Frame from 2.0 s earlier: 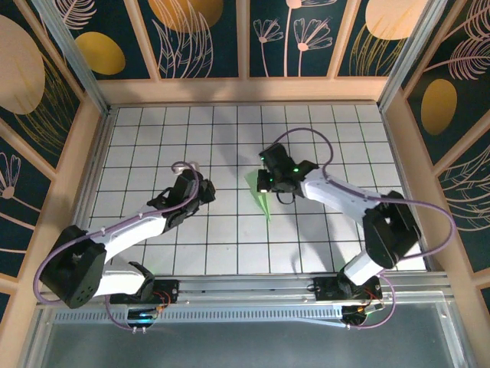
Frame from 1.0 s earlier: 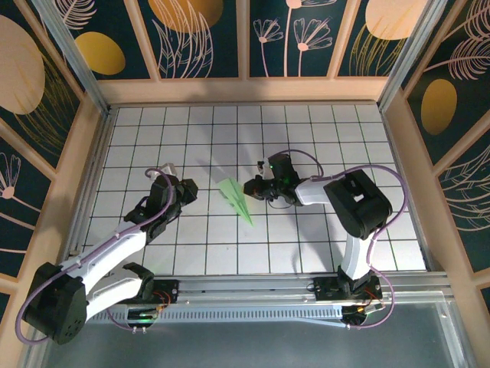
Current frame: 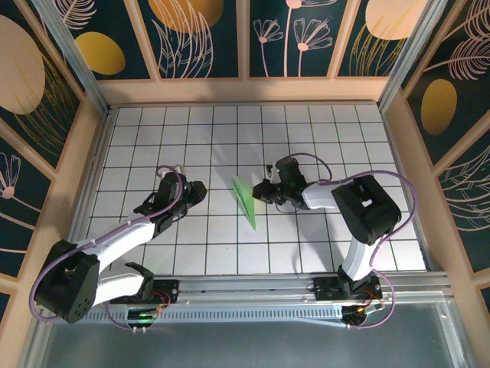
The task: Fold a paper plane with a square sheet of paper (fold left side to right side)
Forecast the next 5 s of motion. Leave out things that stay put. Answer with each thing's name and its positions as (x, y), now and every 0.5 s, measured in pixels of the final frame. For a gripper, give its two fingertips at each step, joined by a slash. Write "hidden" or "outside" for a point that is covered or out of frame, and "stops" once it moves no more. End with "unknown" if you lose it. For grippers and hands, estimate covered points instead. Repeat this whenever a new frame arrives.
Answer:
green paper plane: (246, 199) (246, 199) (246, 199) (247, 199) (249, 197) (250, 197) (250, 197) (250, 197) (249, 197) (251, 195) (264, 184)
robot's left gripper: (198, 189)/(202, 187) (198, 191)/(204, 188) (198, 192)/(205, 187) (186, 187)/(200, 179) (173, 187)/(195, 178) (178, 193)/(200, 184) (182, 193)/(204, 185) stops
robot's right gripper: (252, 194)/(253, 194) (252, 194)/(253, 195) (251, 195)/(257, 197) (256, 186)/(272, 185) (248, 198)/(266, 196) (258, 202)/(266, 203) (257, 201)/(262, 202) (256, 204)/(261, 205) (255, 205)/(258, 205) (252, 206)/(252, 206) (265, 191)/(265, 191)

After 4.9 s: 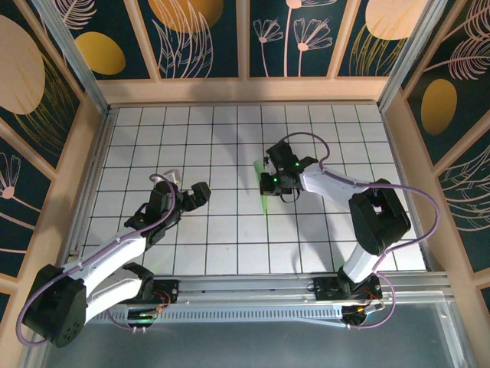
green paper plane: (263, 182) (268, 191) (268, 191) (267, 191) (266, 187) (261, 171) (254, 147) (255, 151) stops
robot's left gripper: (184, 195)/(205, 187) (184, 195)/(205, 187) (184, 195)/(205, 187) (184, 195)/(205, 187) (183, 195)/(204, 186) (177, 188)/(200, 181) (171, 187)/(195, 181) stops
robot's right gripper: (263, 191)/(263, 191) (269, 195)/(270, 195) (268, 196)/(271, 196) (268, 197)/(271, 197) (268, 196)/(269, 196) (261, 167)/(261, 167) (257, 155)/(257, 155) (257, 160)/(258, 160) (254, 161)/(261, 161) stops

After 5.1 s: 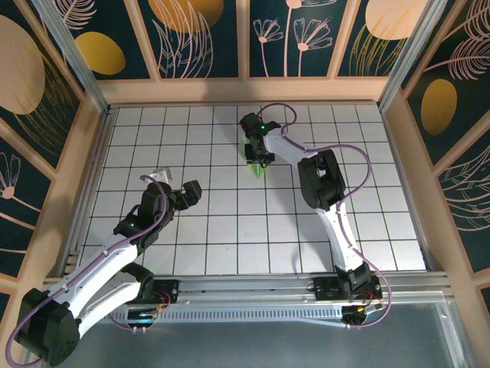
robot's left gripper: (170, 191)/(194, 183) (170, 191)/(194, 183) (170, 191)/(194, 183) (170, 191)/(194, 183) (170, 187)/(194, 179) (165, 180)/(190, 170) (155, 173)/(181, 163) (154, 169)/(182, 161) (151, 168)/(179, 160) stops
robot's right gripper: (253, 161)/(263, 161) (254, 162)/(263, 161) (254, 162)/(263, 162) (254, 161)/(264, 161) (254, 155)/(269, 155) (290, 157)/(315, 161) (340, 160)/(364, 175) (346, 167)/(371, 178) (336, 168)/(362, 174) (330, 171)/(357, 174) (336, 163)/(362, 169)

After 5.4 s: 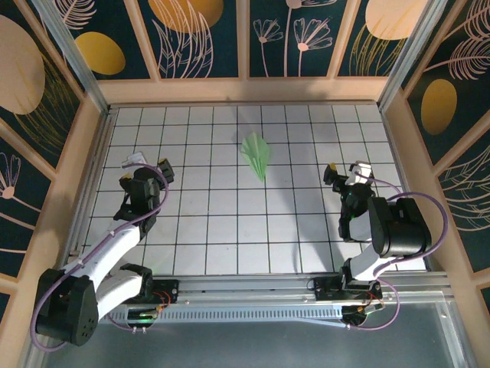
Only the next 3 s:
robot's left gripper: (133, 173)/(160, 162) (129, 169)/(156, 159) (132, 156)/(160, 150) (133, 151)/(161, 147) (135, 158)/(162, 154) (143, 148)/(170, 146) (134, 161)/(162, 158)

